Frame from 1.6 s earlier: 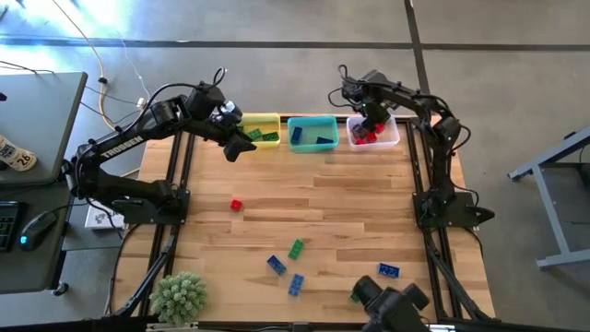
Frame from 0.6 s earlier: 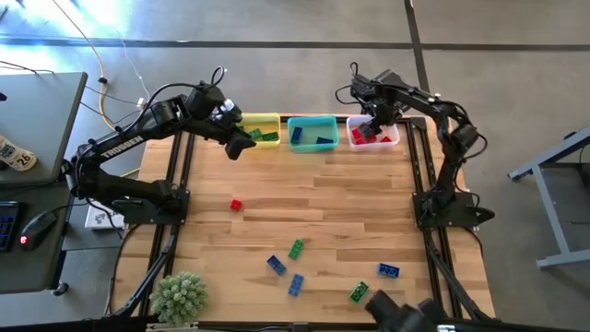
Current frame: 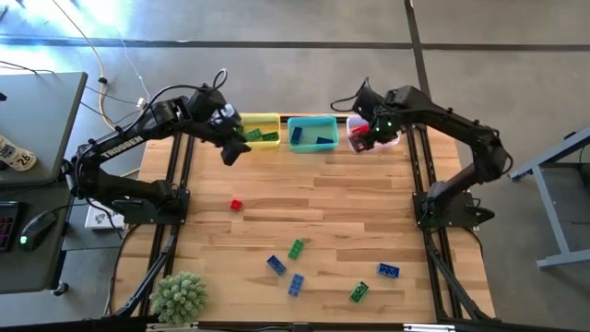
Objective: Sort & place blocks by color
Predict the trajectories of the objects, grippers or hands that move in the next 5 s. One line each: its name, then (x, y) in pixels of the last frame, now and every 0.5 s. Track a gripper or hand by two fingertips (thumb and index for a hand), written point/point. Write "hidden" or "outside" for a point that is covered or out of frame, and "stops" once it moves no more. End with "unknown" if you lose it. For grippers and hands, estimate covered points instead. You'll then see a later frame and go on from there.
robot's left gripper: (247, 142)/(251, 150) (250, 152)/(250, 164) (259, 178)/(253, 192) (273, 214)/(264, 227) (277, 236)/(268, 248) (278, 248)/(270, 259) (278, 255)/(270, 266) (279, 258)/(271, 269) (278, 258)/(270, 268) (276, 261)/(272, 266) (278, 247)/(275, 252)
robot's right gripper: (365, 147)/(376, 142) (359, 163)/(371, 158) (357, 170)/(369, 165) (356, 174)/(368, 169) (356, 173)/(368, 167) (356, 172)/(368, 166) (356, 172)/(368, 166) (355, 172)/(366, 166) stops

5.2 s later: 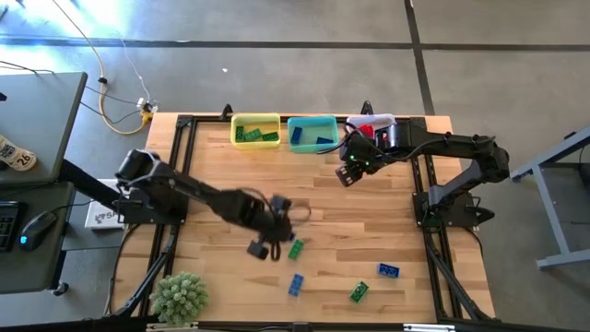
blue block: hidden (301, 163) (300, 113) (304, 121) (307, 130) (307, 138) stops
hand on the left: outside outside (252, 320)/(246, 314) (253, 317)/(253, 307) (254, 315)/(257, 302) (255, 315)/(255, 302) (262, 322)/(261, 311) (266, 326)/(264, 316) outside outside outside
robot's left gripper: (285, 228)/(283, 234) (297, 160)/(297, 166) (297, 112)/(300, 119) (301, 121)/(304, 127) (303, 127)/(305, 133) (302, 124)/(305, 134) (305, 117)/(310, 128) (310, 133)/(314, 145) (294, 159)/(298, 170) (289, 178)/(292, 190) (282, 195)/(285, 208)
robot's right gripper: (350, 172)/(360, 165) (342, 173)/(351, 165) (337, 167)/(347, 160) (337, 166)/(347, 158) (337, 166)/(347, 158) (337, 169)/(346, 162) (336, 181)/(344, 172) (338, 197)/(343, 184) (343, 212)/(342, 196) (348, 237)/(343, 221) (358, 269)/(350, 253)

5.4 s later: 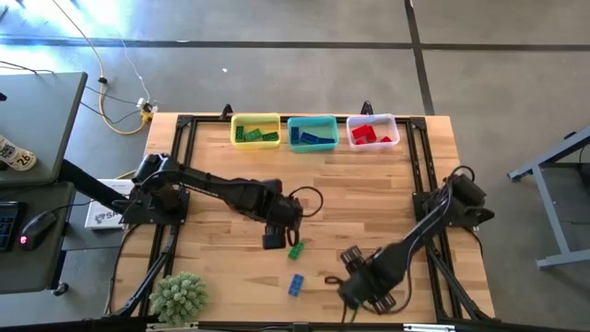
green block: hidden hidden hidden hidden hidden hidden hidden (317, 209) (325, 180) (332, 154) (326, 139)
robot's left gripper: (282, 210)/(282, 224) (281, 214)/(282, 228) (282, 214)/(282, 228) (282, 214)/(283, 228) (282, 214)/(283, 228) (283, 212)/(282, 226) (277, 193)/(277, 207) (277, 167)/(277, 181) (290, 155)/(290, 169) (309, 134)/(310, 148) (315, 129)/(316, 144)
robot's right gripper: (366, 292)/(356, 277) (364, 297)/(355, 283) (363, 300)/(354, 286) (366, 293)/(357, 280) (364, 294)/(360, 286) (359, 290)/(358, 283) (344, 270)/(345, 263) (325, 237)/(328, 230) (327, 187)/(331, 180) (329, 158)/(332, 150) (324, 146)/(326, 137)

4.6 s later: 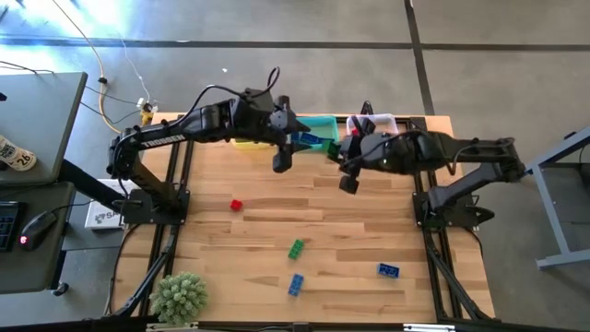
green block: (334, 149) (324, 136) (322, 131) (320, 125) (318, 119) (318, 118) (315, 117) (303, 117) hidden hidden hidden
robot's left gripper: (311, 132)/(312, 147) (315, 129)/(316, 144) (314, 116)/(317, 135) (320, 109)/(322, 129) (324, 108)/(325, 129) (328, 109)/(328, 125) (327, 114)/(327, 123) (313, 113)/(313, 122) (286, 113)/(287, 119) (274, 121)/(276, 127) (269, 126)/(271, 131)
robot's right gripper: (329, 156)/(331, 148) (325, 143)/(326, 134) (323, 136)/(325, 127) (319, 128)/(320, 119) (317, 128)/(317, 119) (316, 127)/(317, 118) (316, 128)/(317, 116) (321, 124)/(325, 108) (321, 125)/(326, 110) (322, 126)/(327, 112) (322, 131)/(328, 118)

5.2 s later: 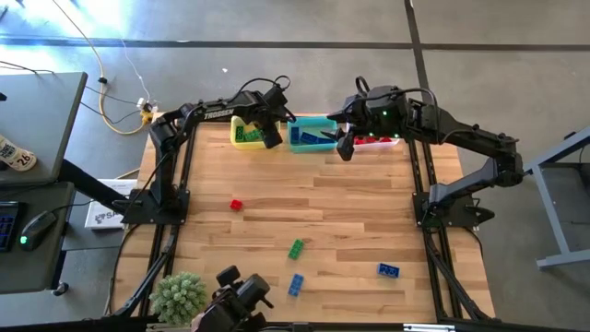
robot's left gripper: (268, 126)/(270, 131) (263, 121)/(266, 127) (259, 121)/(263, 131) (257, 120)/(262, 130) (272, 130)/(276, 140) (282, 153)/(284, 164) (286, 163)/(287, 175) (286, 163)/(287, 175) (286, 163)/(288, 174) (286, 163)/(289, 174) (289, 161)/(292, 173)
robot's right gripper: (322, 131)/(327, 118) (302, 143)/(306, 129) (299, 145)/(303, 132) (301, 151)/(304, 139) (318, 185)/(321, 173) (345, 212)/(351, 200) (367, 237)/(374, 224) (385, 258)/(388, 243) (392, 267)/(395, 251) (394, 262)/(398, 247) (394, 273)/(396, 259)

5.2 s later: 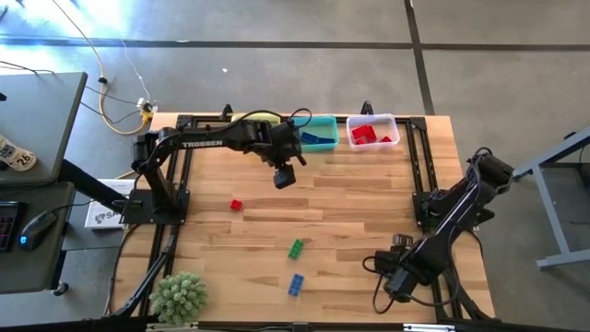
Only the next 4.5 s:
blue block: (388, 270) (388, 270) (386, 268) (376, 260) (352, 242) (333, 207) (317, 160) (323, 123) (320, 118) (317, 126)
robot's left gripper: (289, 162)/(292, 173) (289, 162)/(292, 173) (289, 162)/(292, 173) (289, 161)/(292, 173) (285, 150)/(289, 161) (281, 140)/(284, 152) (279, 136)/(282, 147) (277, 135)/(282, 145) (277, 135)/(282, 145) (270, 140)/(276, 150)
robot's right gripper: (391, 278)/(392, 264) (389, 281)/(390, 267) (389, 276)/(391, 263) (386, 272)/(388, 266) (359, 259)/(362, 255) (320, 213)/(324, 211) (312, 162)/(316, 160) (320, 119)/(324, 115) (315, 123)/(319, 119) (312, 131)/(317, 127)

